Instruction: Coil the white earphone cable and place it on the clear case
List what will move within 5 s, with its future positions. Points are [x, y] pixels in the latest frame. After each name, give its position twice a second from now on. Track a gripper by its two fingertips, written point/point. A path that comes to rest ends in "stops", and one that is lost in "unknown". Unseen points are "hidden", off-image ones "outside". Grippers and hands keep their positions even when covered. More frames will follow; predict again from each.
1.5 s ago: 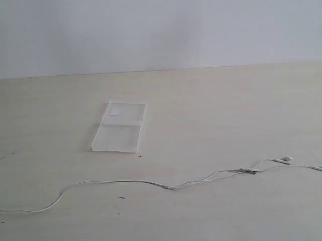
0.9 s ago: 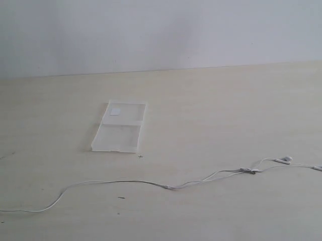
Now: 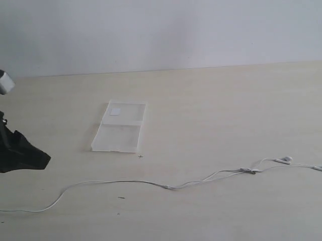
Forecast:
white earphone cable: [169, 185] [169, 185] [169, 185] [169, 185] [169, 186] [165, 149] [120, 104] [81, 120] [61, 128] [54, 131] [51, 132]
robot's left gripper: [31, 153]/[47, 163] [71, 177]/[83, 194] [78, 171]/[91, 187] [82, 177]/[89, 186] [86, 197]/[87, 200] [85, 140]/[85, 140] outside outside stops

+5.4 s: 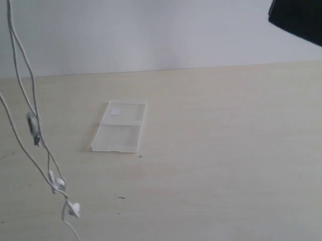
white earphone cable: [36, 128] [61, 122] [127, 116] [83, 105] [96, 115] [98, 119] [80, 116] [84, 111] [97, 107] [125, 106] [145, 95]
robot's right gripper: [263, 10]/[263, 6] [239, 39]/[239, 24] [193, 34]/[199, 15] [76, 64]/[106, 32] [24, 82]/[65, 55] [14, 92]/[34, 78] [3, 92]/[47, 63] [17, 94]/[63, 69] [37, 84]/[50, 77] [76, 62]/[77, 61] outside

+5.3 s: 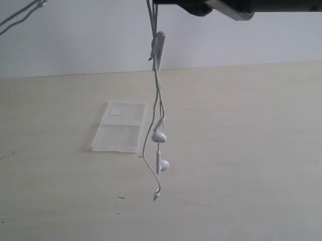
white earphone cable: [151, 80] [136, 81] [120, 78] [125, 71] [143, 70] [124, 84] [126, 105] [134, 107] [115, 95] [94, 92] [92, 82]
robot's left gripper: outside [17, 114]/[19, 115] [53, 127]/[54, 127] [41, 126]/[69, 136] [17, 97]/[49, 120] [37, 45]/[67, 76] [36, 45]/[66, 78] [35, 45]/[65, 79] [35, 30]/[64, 71] [55, 40]/[82, 76] [97, 72]/[118, 108]
robot's right gripper: outside outside outside outside outside outside [102, 54]/[102, 53] [102, 32]/[102, 31] [98, 34]/[98, 34] [67, 16]/[67, 16] [59, 3]/[59, 3]

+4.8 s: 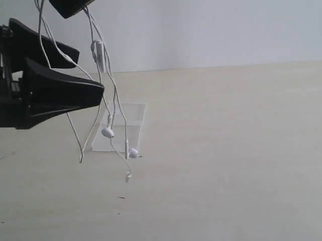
white earphone cable: [94, 83] [89, 80] [89, 75] [88, 71] [88, 68] [79, 62] [68, 58] [58, 53] [54, 48] [52, 44] [51, 41]
robot's left gripper: [79, 59]/[102, 94] [108, 79]/[130, 113] [105, 73]/[127, 98] [93, 71]/[119, 94] [77, 64]/[107, 86] [72, 54]/[105, 72] [72, 47]/[106, 62] [75, 45]/[94, 52] [78, 42]/[85, 45] [68, 38]/[94, 48] [62, 32]/[90, 42]
robot's right gripper: [62, 9]/[63, 9] outside outside outside outside outside outside outside outside outside outside

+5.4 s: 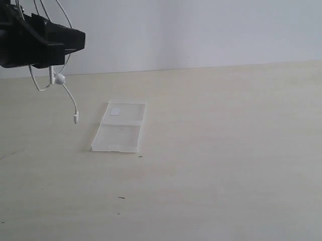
white earphone cable: [50, 38] [55, 36] [56, 33] [57, 35] [71, 43] [81, 45] [74, 48] [77, 56] [74, 65] [75, 88] [77, 112]
robot's left gripper: [65, 33]/[85, 40] [75, 39]/[93, 44] [77, 35]/[86, 37] [76, 31]/[85, 33] [86, 68]/[93, 74] [86, 86]/[91, 95] [65, 77]/[82, 108] [29, 112]/[54, 162] outside/[16, 155] outside outside

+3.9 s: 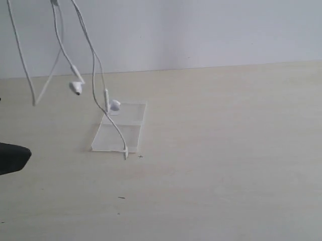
white earphone cable: [73, 60] [75, 84] [77, 107] [78, 126] [81, 127] [83, 127] [87, 125] [101, 110] [99, 113] [96, 115] [93, 115]
robot's left gripper: outside/[25, 159] outside outside outside outside outside/[7, 82] outside/[9, 78] [12, 62]/[23, 105] [50, 66]/[64, 101] [69, 70]/[83, 100] [77, 84]/[78, 86]
robot's right gripper: outside outside outside [71, 62]/[71, 61] [70, 60]/[70, 60] [48, 40]/[49, 40] [42, 39]/[43, 38] [80, 45]/[80, 45] [70, 44]/[70, 44] [70, 44]/[70, 44] [58, 41]/[58, 41]

